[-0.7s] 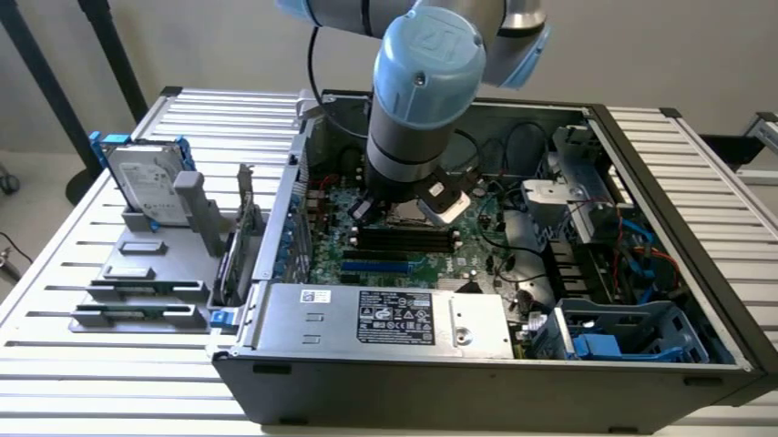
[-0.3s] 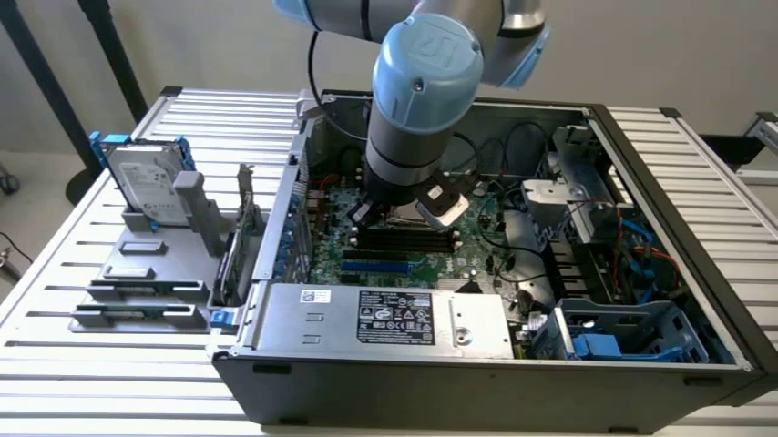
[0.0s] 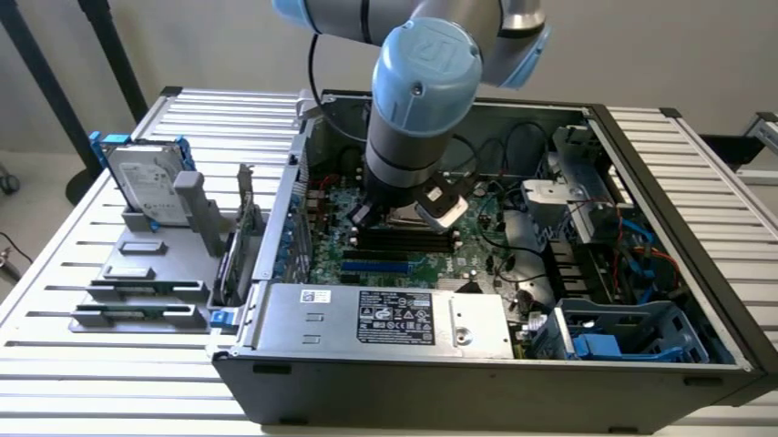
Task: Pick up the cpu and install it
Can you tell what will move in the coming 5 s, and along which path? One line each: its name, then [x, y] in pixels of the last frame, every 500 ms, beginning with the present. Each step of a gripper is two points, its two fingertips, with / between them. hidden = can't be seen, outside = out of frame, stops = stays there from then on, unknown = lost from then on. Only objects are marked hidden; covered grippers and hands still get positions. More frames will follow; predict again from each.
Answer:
gripper: [383, 216]/[384, 216] [383, 218]/[383, 218] [382, 219]/[383, 219] [382, 219]/[382, 219] [382, 220]/[382, 220] [381, 220]/[381, 220] [381, 222]/[381, 221] [380, 219]/[380, 219] [379, 211]/[380, 210] [379, 204]/[379, 204] [379, 200]/[379, 200]

